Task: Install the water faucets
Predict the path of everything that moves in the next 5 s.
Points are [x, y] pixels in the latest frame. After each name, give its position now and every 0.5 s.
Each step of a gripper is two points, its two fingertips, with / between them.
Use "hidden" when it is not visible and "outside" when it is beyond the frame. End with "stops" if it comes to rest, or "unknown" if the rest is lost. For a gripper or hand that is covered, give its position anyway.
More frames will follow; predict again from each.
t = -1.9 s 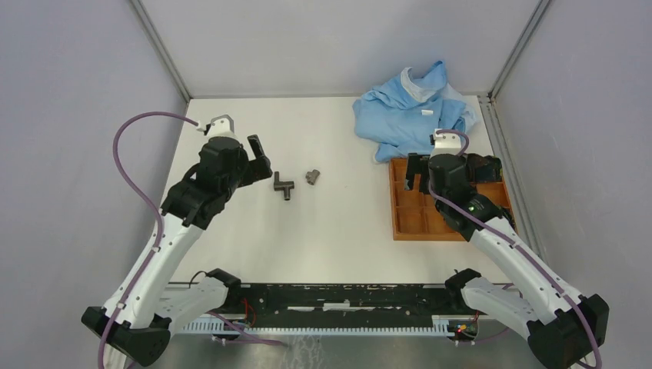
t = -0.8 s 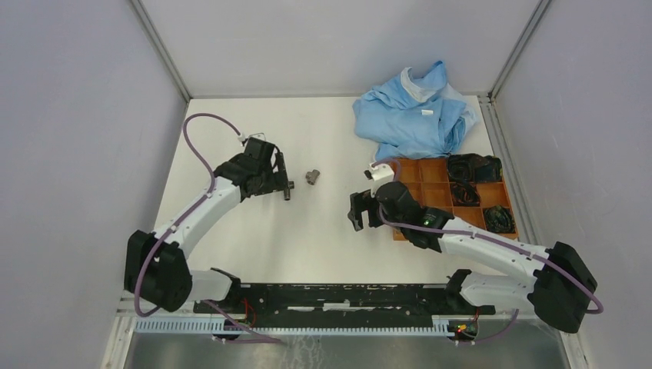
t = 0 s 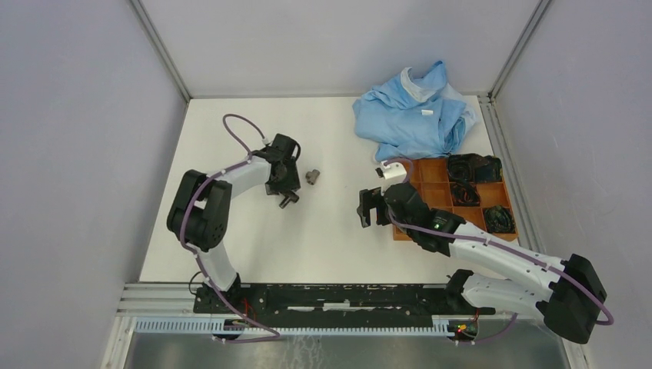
dark metal faucet with lever: [288, 197] [319, 216] [329, 212] stops
small metal tee fitting: [313, 176] hidden hidden hidden hidden [316, 182] [296, 195] [279, 209] [276, 217] stops
robot's left gripper: [279, 193]/[295, 189] [311, 217]/[329, 216] [322, 179]/[349, 180] [301, 181]/[321, 182] [311, 179]/[318, 179] [315, 182]/[321, 181] [300, 197]/[303, 193] [279, 215]/[282, 209] [270, 227]/[281, 203] [261, 193]/[281, 173] [265, 209]/[288, 195]
robot's right gripper: [359, 209]/[386, 201] [365, 209]/[392, 202] [372, 206]/[400, 200] [375, 208]/[404, 202] [378, 210]/[406, 204] [380, 209]/[409, 203] [374, 212]/[401, 204] [362, 219]/[387, 211] stops

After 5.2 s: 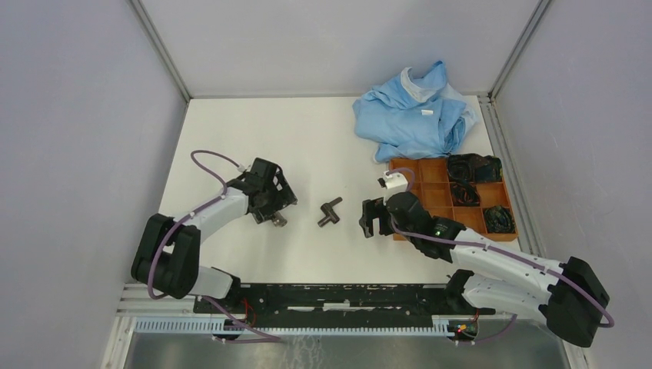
small metal tee fitting: [279, 219] [289, 224] [289, 224] [289, 224] [289, 224] [300, 232] [309, 237] hidden hidden hidden hidden
robot's left gripper: [271, 216]/[294, 202] [276, 219]/[297, 202] [270, 214]/[293, 207] [277, 217]/[297, 215] [270, 221]/[289, 215] [292, 228]/[301, 223] [281, 213]/[297, 199] [241, 196]/[258, 177] [243, 201]/[260, 183] [244, 205]/[261, 187] [244, 208]/[262, 190]
robot's right gripper: [361, 221]/[386, 213] [355, 225]/[378, 215] [350, 232]/[372, 221] [350, 231]/[373, 221] [349, 231]/[372, 222] [347, 230]/[370, 222] [330, 234]/[353, 226] [298, 253]/[317, 249] [298, 246]/[316, 244] [305, 242]/[320, 241] [307, 240]/[315, 240]

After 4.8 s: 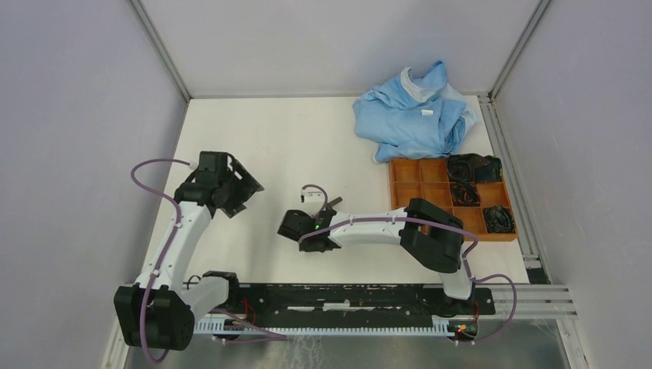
small metal tee fitting: hidden [307, 240] [294, 224] [291, 217] [291, 216] [278, 210] [270, 193] [267, 188] [268, 190] [268, 190] hidden
robot's left gripper: [244, 206]/[261, 188] [252, 208]/[271, 192] [271, 217]/[287, 205] [280, 220]/[289, 213] [284, 220]/[289, 216] [274, 212]/[278, 208] [261, 188]/[267, 185] [265, 191]/[270, 189] [256, 195]/[278, 188] [256, 161]/[282, 156] [274, 193]/[297, 187]
robot's right gripper: [308, 241]/[316, 240] [307, 245]/[313, 243] [292, 228]/[296, 224] [289, 225]/[293, 222] [289, 225]/[293, 222] [295, 226]/[305, 219] [335, 206]/[348, 200] [352, 204]/[367, 199] [355, 208]/[371, 202] [347, 210]/[363, 200] [332, 218]/[348, 210]

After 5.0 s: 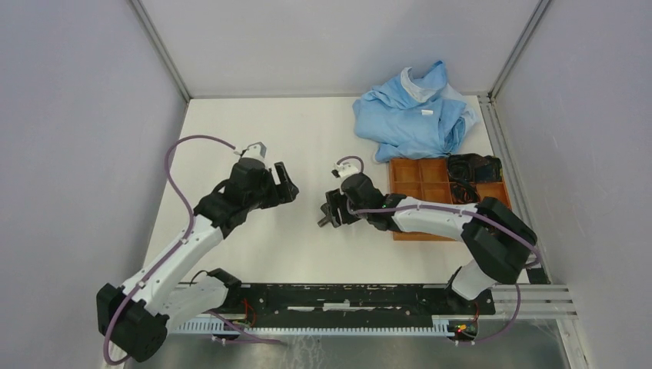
dark metal faucet with lever: [329, 212] [329, 212] [328, 212] [333, 199] [329, 197] [329, 197] [329, 197] [332, 195] [341, 199] stops
robot's left gripper: [273, 194]/[296, 189] [269, 198]/[290, 189] [272, 206]/[295, 196] [297, 211]/[316, 207] [314, 204]/[322, 202] [316, 206]/[323, 204] [318, 206]/[321, 205] [318, 202]/[321, 203] [324, 202]/[327, 204] stops
robot's right gripper: [330, 216]/[346, 209] [325, 211]/[340, 208] [325, 210]/[333, 208] [327, 189]/[335, 188] [323, 193]/[331, 192] [322, 193]/[329, 192] [322, 194]/[329, 193] [343, 213]/[356, 196] [348, 225]/[347, 211] [342, 215]/[340, 207] [334, 209]/[330, 202]

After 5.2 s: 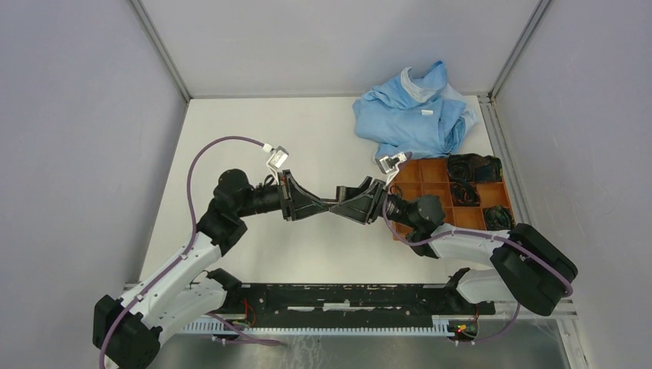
dark metal faucet with lever: [343, 199] [343, 202] [341, 207] [339, 210] [338, 211] [338, 211] [338, 211] [338, 210] [338, 212] [348, 224] [350, 228]
robot's left gripper: [327, 202]/[328, 205] [320, 201]/[328, 210] [323, 191]/[330, 204] [332, 192]/[338, 200] [337, 196]/[343, 203] [338, 203]/[341, 207] [339, 202]/[341, 205] [338, 202]/[340, 205] [335, 201]/[341, 207] [327, 197]/[333, 213] [345, 221]/[348, 230]
robot's right gripper: [330, 208]/[328, 204] [330, 208]/[328, 206] [328, 219]/[329, 216] [326, 220]/[327, 217] [326, 222]/[326, 219] [326, 222]/[326, 218] [325, 222]/[325, 216] [323, 221]/[323, 216] [321, 222]/[321, 219] [335, 235]/[335, 229] [338, 242]/[338, 235]

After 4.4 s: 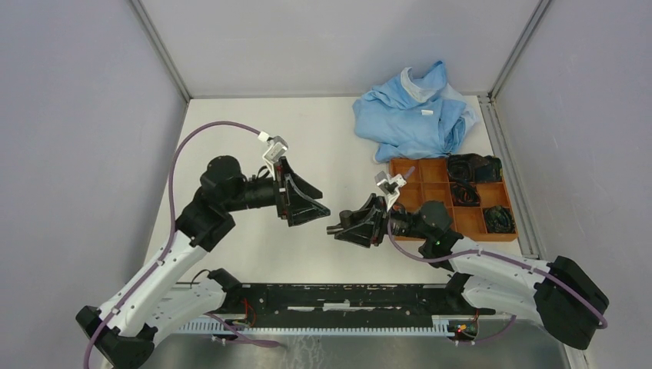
dark metal faucet with lever: [347, 223] [349, 228] [351, 231] [352, 233] [356, 231] [365, 222] [375, 212] stops
robot's left gripper: [324, 194]/[331, 209] [343, 220]/[347, 229] [347, 225]/[348, 227] [347, 228]/[348, 229] [348, 231]/[349, 232] [334, 188]/[347, 198] [329, 202]/[341, 201] [344, 210]/[346, 207] [355, 216]/[356, 214] stops
robot's right gripper: [335, 234]/[335, 228] [338, 241]/[337, 234] [338, 242]/[338, 235] [339, 246]/[338, 239] [340, 248]/[340, 241] [344, 231]/[345, 223] [358, 217]/[361, 208] [357, 221]/[360, 211] [355, 222]/[358, 213] [356, 222]/[359, 213] [353, 227]/[359, 206]

